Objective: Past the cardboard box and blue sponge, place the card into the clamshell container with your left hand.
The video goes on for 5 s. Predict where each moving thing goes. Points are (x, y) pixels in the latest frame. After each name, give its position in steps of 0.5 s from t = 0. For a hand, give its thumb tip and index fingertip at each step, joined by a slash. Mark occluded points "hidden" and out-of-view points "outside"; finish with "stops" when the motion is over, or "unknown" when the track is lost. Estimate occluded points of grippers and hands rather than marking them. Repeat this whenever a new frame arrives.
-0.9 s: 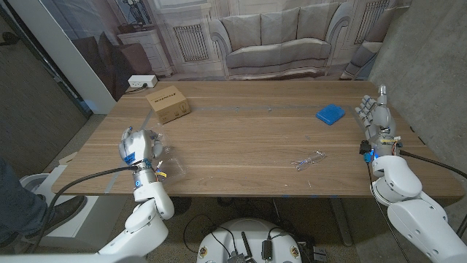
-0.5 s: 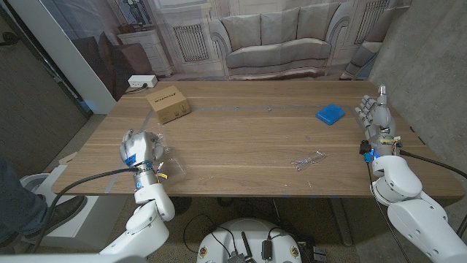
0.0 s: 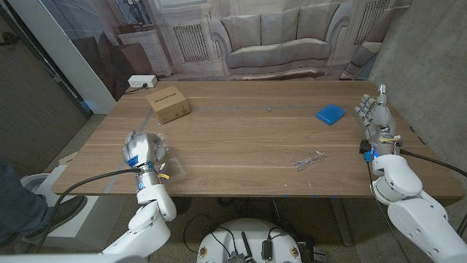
left robot hand: (161, 143)/(155, 138) (163, 144)/(157, 140) (164, 145)/(158, 140) (164, 146)/(159, 141) (165, 147)/(160, 142) (165, 148)/(161, 143) (167, 147)/(161, 143) (168, 147)/(160, 141) (170, 146)/(159, 141) (173, 145)/(158, 140) (174, 144)/(159, 137)
right robot hand: (382, 85)/(365, 96) (382, 83)/(365, 94) (381, 83)/(364, 94) (381, 82)/(364, 93) (380, 82)/(364, 93) (380, 82)/(364, 93) (380, 82)/(364, 93) (380, 81)/(364, 92) (377, 80)/(361, 91) stops

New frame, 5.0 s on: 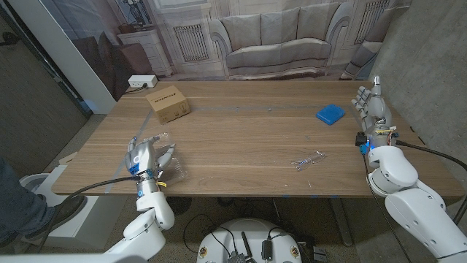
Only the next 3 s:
left robot hand: (174, 144)/(159, 137) (177, 142)/(161, 135) (176, 140)/(161, 132) (175, 137)/(160, 130) (177, 132)/(160, 126) (177, 127)/(160, 118) (177, 120)/(160, 111)

